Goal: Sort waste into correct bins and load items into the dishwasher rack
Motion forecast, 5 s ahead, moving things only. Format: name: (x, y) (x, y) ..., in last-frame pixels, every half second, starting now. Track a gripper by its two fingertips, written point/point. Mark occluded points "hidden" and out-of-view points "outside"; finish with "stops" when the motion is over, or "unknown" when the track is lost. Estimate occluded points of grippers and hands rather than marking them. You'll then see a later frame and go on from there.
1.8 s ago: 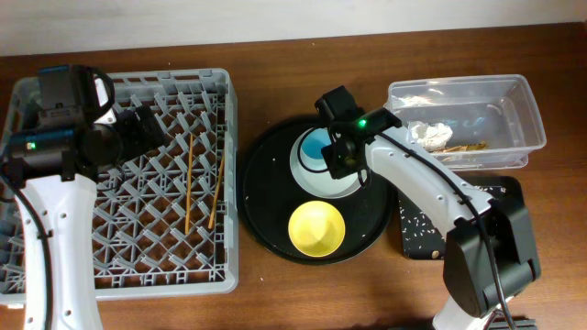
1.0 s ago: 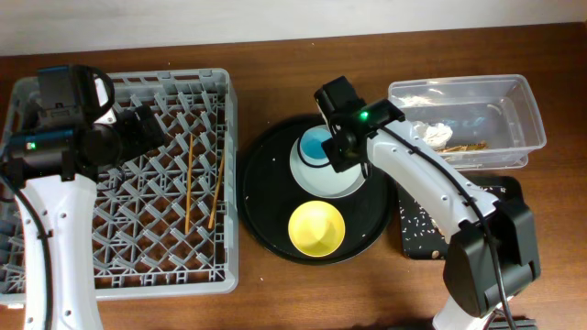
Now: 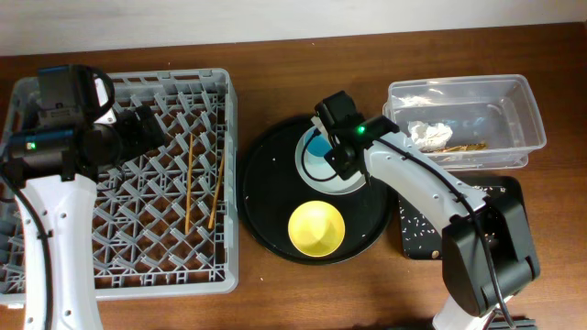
pink cup: hidden (343, 120) (327, 133) (311, 145) (298, 151) (293, 148) (289, 146) (279, 143) (246, 137) (213, 130) (206, 137)
robot's left gripper: (108, 153)/(156, 129) (108, 153)/(156, 129) (119, 151)/(166, 128) (225, 140)/(238, 145) (272, 150)/(275, 168) (287, 162)/(291, 178) (288, 161)/(293, 175) (258, 149)/(271, 157) (180, 136)/(208, 131) (186, 137)/(212, 132) (177, 140)/(219, 132)
robot's right gripper: (353, 156)/(353, 156) (347, 135)/(348, 135) (317, 179)/(317, 178) (340, 151)/(340, 151) (321, 168)/(321, 168) (321, 166)/(321, 166) (322, 169)/(319, 163) (357, 150)/(348, 125) (374, 149)/(401, 138) (388, 153)/(424, 142) (393, 154)/(430, 142)

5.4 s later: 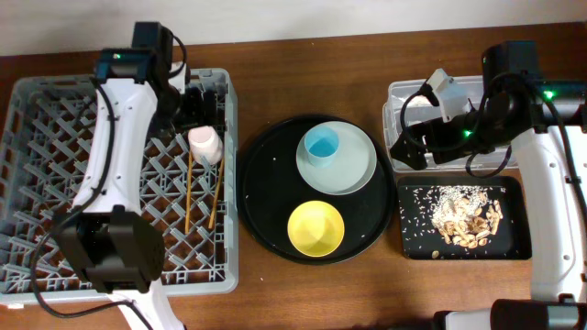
blue cup: (321, 146) (321, 146) hidden hidden hidden hidden hidden (400, 134) (376, 140) (360, 141) (361, 135)
robot's left gripper: (170, 131)/(215, 121) (102, 135)/(147, 111) (99, 136)/(145, 111) (99, 136)/(145, 111) (99, 136)/(145, 111) (99, 136)/(145, 111) (99, 136)/(145, 111) (100, 132)/(145, 107) (248, 123)/(269, 117) (325, 139)/(334, 147) (334, 131)/(342, 148)
robot's right gripper: (393, 154)/(431, 142) (374, 129)/(405, 128) (288, 157)/(311, 144) (304, 155)/(311, 150) (308, 155)/(317, 149) (313, 159)/(317, 157) (327, 157)/(327, 157) (404, 130)/(404, 130) (383, 146)/(383, 146) (379, 147)/(379, 147) (381, 143)/(381, 143)

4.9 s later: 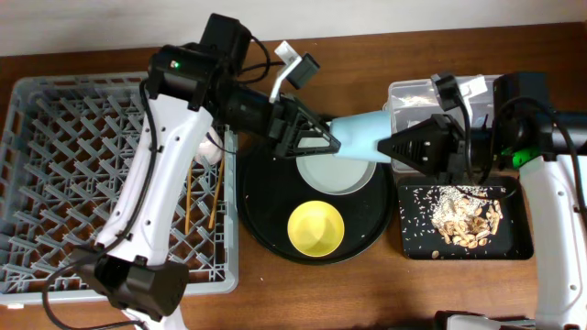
blue cup: (361, 137) (361, 131) (351, 130) (330, 133) (271, 152) (213, 170) (199, 175) (198, 177) (199, 179) (201, 182) hidden
robot's left gripper: (332, 132)/(339, 147) (333, 125)/(339, 142) (347, 132)/(348, 149) (345, 136)/(347, 150) (249, 140)/(273, 141) (189, 171)/(220, 168) (184, 185)/(213, 181) (174, 183)/(219, 177) (155, 167)/(202, 153) (201, 178)/(222, 177) (327, 219)/(343, 227)
robot's right gripper: (380, 145)/(380, 145) (382, 139)/(382, 139) (365, 141)/(365, 140) (367, 144)/(364, 136) (362, 160)/(367, 127) (379, 159)/(409, 129) (392, 159)/(427, 129) stops

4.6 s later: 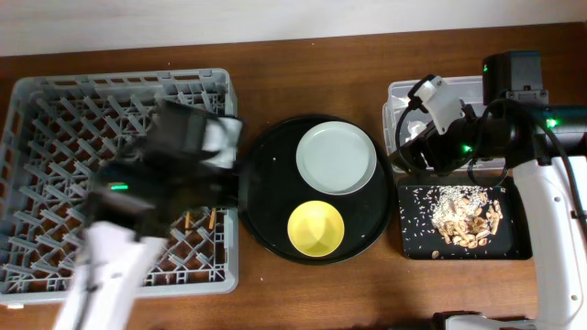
yellow bowl: (316, 228) (316, 228) (316, 228) (316, 228) (299, 218) (298, 217) (294, 203) (275, 149) (221, 69) (204, 76) (190, 90)
robot's left gripper: (237, 181)/(258, 183) (338, 223)/(352, 231) (338, 235)/(349, 242) (332, 239)/(340, 244) (313, 231)/(319, 235) (310, 229)/(320, 234) (315, 230)/(315, 230) (311, 158)/(311, 158) (207, 48)/(207, 48) (195, 67)/(195, 67) (184, 76)/(184, 76)

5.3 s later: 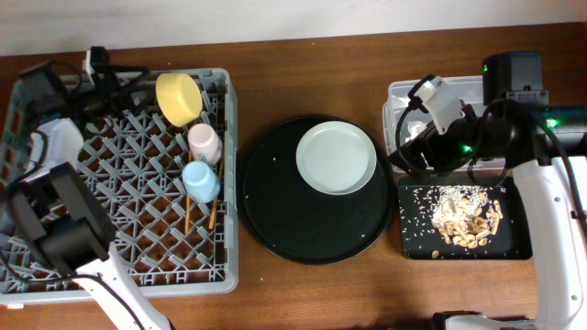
pale grey plate: (336, 158) (336, 158) (336, 158) (336, 158) (335, 163) (332, 179) (329, 189) (327, 195) (327, 196) (328, 203) (206, 126)
robot's left gripper: (159, 87)/(149, 70) (119, 90)/(103, 68) (247, 109)/(275, 105) (338, 170)/(338, 170) (333, 197)/(333, 197) (324, 199)/(324, 199) (314, 226)/(315, 227) (274, 179)/(300, 185) (280, 194)/(301, 198) (290, 193)/(290, 193) (146, 147)/(146, 147)

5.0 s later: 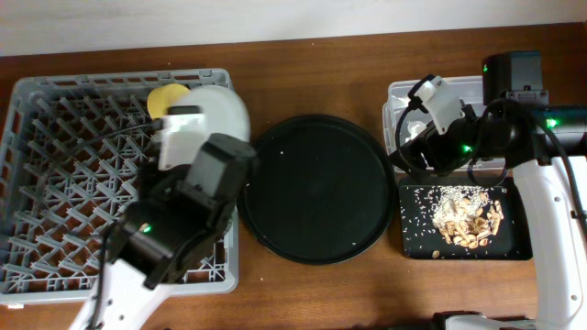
pale grey plate: (206, 126) (132, 143) (149, 165) (152, 169) stops
robot's left gripper: (146, 147)/(146, 147) (106, 140)/(106, 140) (126, 152)/(139, 155) (116, 141)/(166, 137) (132, 113)/(184, 97) stops
robot's right gripper: (392, 159)/(427, 129) (392, 159)/(427, 129) (392, 159)/(427, 129) (392, 159)/(427, 129) (392, 159)/(427, 129) (393, 159)/(428, 129) (432, 106)/(513, 54) (423, 187)/(491, 168) (401, 195)/(453, 180) (408, 200)/(458, 190) (408, 200)/(458, 190)

